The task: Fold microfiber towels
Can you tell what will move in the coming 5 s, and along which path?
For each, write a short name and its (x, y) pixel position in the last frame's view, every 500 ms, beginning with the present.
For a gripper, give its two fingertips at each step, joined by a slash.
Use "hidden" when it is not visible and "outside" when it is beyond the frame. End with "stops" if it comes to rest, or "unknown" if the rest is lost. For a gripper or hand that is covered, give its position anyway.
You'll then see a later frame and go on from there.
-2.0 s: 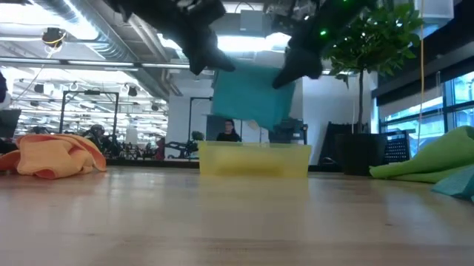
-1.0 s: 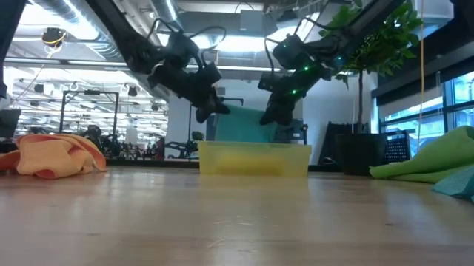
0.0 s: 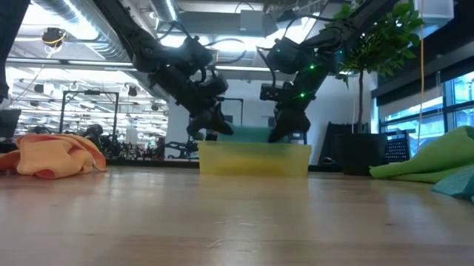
robot's left gripper: (231, 134)/(231, 134) (226, 137)/(225, 141) (229, 102)/(227, 104) (211, 35)/(208, 30) outside outside outside (113, 6)/(113, 6) stops
robot's right gripper: (273, 140)/(273, 140) (273, 144)/(273, 139) (270, 100)/(270, 101) (283, 61)/(280, 63) (290, 41)/(287, 45) (337, 4)/(335, 5) (351, 4)/(350, 4) outside outside outside outside

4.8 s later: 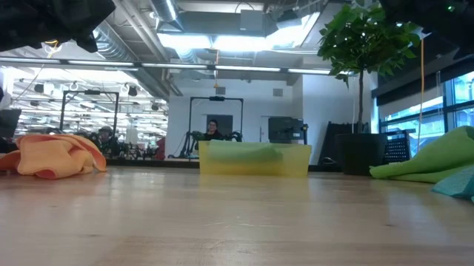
robot's left gripper: (113, 6)/(113, 6) (113, 4)/(113, 4) outside outside outside outside (137, 73)/(138, 67) (96, 106)/(100, 104) (116, 106)/(121, 105) (95, 123)/(102, 127) (91, 134)/(96, 140)

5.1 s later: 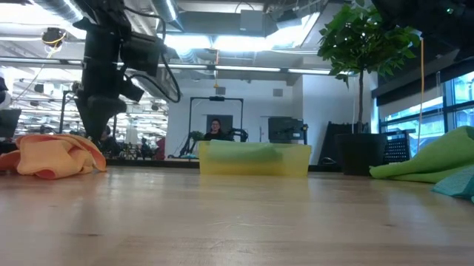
orange microfiber towel: (53, 156) (53, 156) (88, 148) (132, 139) (176, 130) (189, 128) (191, 128) (192, 127) (197, 131) (205, 140) (206, 142)
robot's left gripper: (90, 136)/(95, 142) (91, 142)/(90, 152) (88, 151)/(84, 159) (125, 110)/(125, 110) (188, 52)/(188, 52) (194, 54)/(194, 54) (196, 48)/(196, 48) (196, 45)/(196, 45) (171, 79)/(173, 80) (156, 145)/(156, 147) (146, 170)/(146, 176)
robot's right gripper: outside outside outside outside outside (274, 13)/(268, 23) (223, 43)/(227, 46) (225, 53)/(226, 53) (229, 48)/(229, 48) (241, 50)/(241, 49) (242, 57)/(242, 57)

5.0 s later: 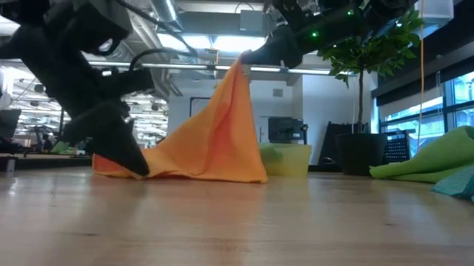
orange microfiber towel: (206, 142) (228, 122) (250, 102) (272, 83) (233, 102) (232, 54) (227, 84) (220, 139) (214, 160) (213, 158) (218, 149)
robot's left gripper: (146, 170)/(146, 176) (146, 180)/(147, 186) (160, 131)/(160, 131) (174, 17)/(174, 17) outside outside (109, 9)/(109, 9) (126, 89)/(126, 89) (95, 86)/(95, 86) (71, 119)/(71, 119) (94, 107)/(94, 107)
robot's right gripper: (242, 57)/(242, 57) (244, 62)/(244, 62) (255, 30)/(255, 30) outside outside outside (317, 48)/(317, 48) (322, 107)/(321, 107) (347, 109)/(346, 109) (376, 139)/(376, 139) (337, 102)/(337, 103)

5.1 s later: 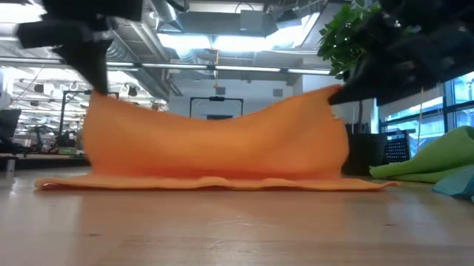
orange microfiber towel: (218, 147) (215, 147) (211, 149) (209, 152) (209, 155) (194, 170) (201, 176) stops
robot's left gripper: (105, 93)/(105, 93) (121, 92)/(121, 92) (104, 88)/(104, 88) (86, 96)/(86, 96) (67, 117)/(67, 117) (49, 120)/(49, 120) (110, 112)/(105, 114) (175, 134)/(171, 133) (218, 16)/(216, 10) (220, 71)/(219, 65) (212, 109)/(211, 104)
robot's right gripper: (329, 97)/(329, 97) (319, 107)/(319, 107) (344, 115)/(344, 115) (366, 135)/(366, 135) (376, 131)/(374, 132) (386, 124)/(368, 134) (364, 91)/(347, 101) (350, 37)/(333, 47) (309, 11)/(302, 20) (272, 74)/(270, 79) (302, 113)/(299, 116)

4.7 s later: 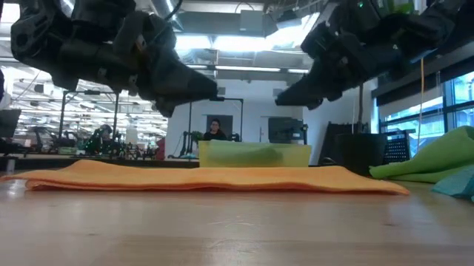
orange microfiber towel: (204, 178) (204, 178) (203, 178) (202, 178) (192, 177) (186, 177) (187, 177) (187, 177) (185, 179) (182, 181) (178, 183)
robot's left gripper: (216, 93)/(215, 88) (214, 139)/(214, 136) (149, 152)/(149, 152) (98, 175)/(98, 175) (124, 164)/(124, 164) (83, 167)/(83, 167) (79, 165)/(78, 165) (80, 167)/(80, 167) (82, 184)/(82, 184) (156, 145)/(156, 145) (116, 150)/(115, 150)
robot's right gripper: (280, 95)/(277, 99) (303, 115)/(302, 115) (322, 137)/(322, 137) (318, 172)/(318, 172) (300, 176)/(300, 176) (297, 169)/(297, 169) (310, 162)/(310, 162) (331, 180)/(331, 180) (319, 177)/(318, 177) (293, 159)/(293, 159) (311, 156)/(310, 156)

